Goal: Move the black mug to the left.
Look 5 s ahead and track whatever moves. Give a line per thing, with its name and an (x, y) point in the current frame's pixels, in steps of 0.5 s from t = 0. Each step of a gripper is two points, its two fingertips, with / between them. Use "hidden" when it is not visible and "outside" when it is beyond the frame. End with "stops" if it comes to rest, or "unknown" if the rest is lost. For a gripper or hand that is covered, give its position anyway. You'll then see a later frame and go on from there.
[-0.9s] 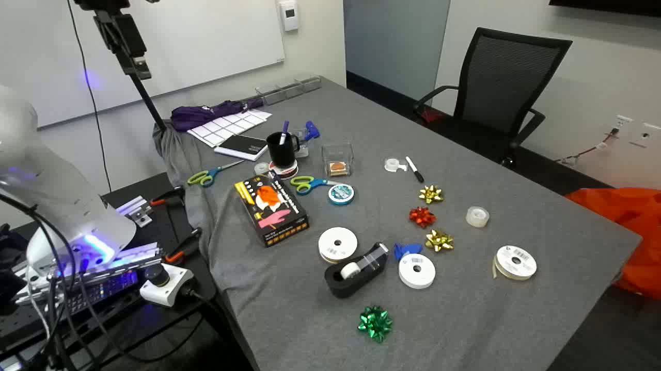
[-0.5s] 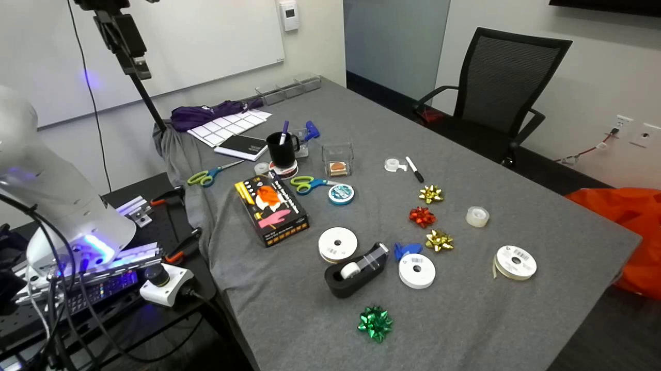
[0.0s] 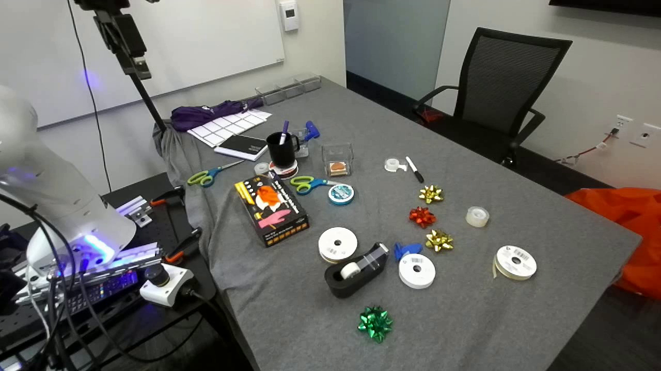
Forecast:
gripper: (147, 75)/(132, 72) (166, 70)/(154, 66) (208, 75)/(196, 68) (229, 82)/(219, 68) (247, 83)/(239, 68) (249, 87)/(243, 72) (270, 118)/(265, 104) (275, 145)/(272, 133) (287, 152)/(282, 139) (287, 157)/(284, 149) (285, 154)/(285, 153)

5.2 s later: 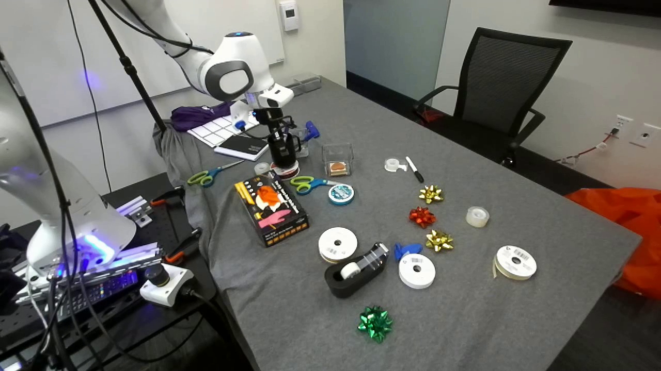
black mug: (283, 149) (280, 146) (275, 139) (266, 137) (256, 135) (247, 133) stops
blue marker: (284, 139) (281, 136) (276, 129) (267, 127) (257, 125) (248, 123) stops
gripper: (285, 153)/(285, 152) (282, 149)/(282, 148) (278, 143)/(278, 142) (267, 145)/(266, 145) (252, 132)/(251, 131) (251, 136)/(250, 135) (241, 133)/(240, 133) (244, 135)/(244, 134) (248, 134)/(248, 129) (245, 136)/(245, 126) (240, 131)/(238, 121)

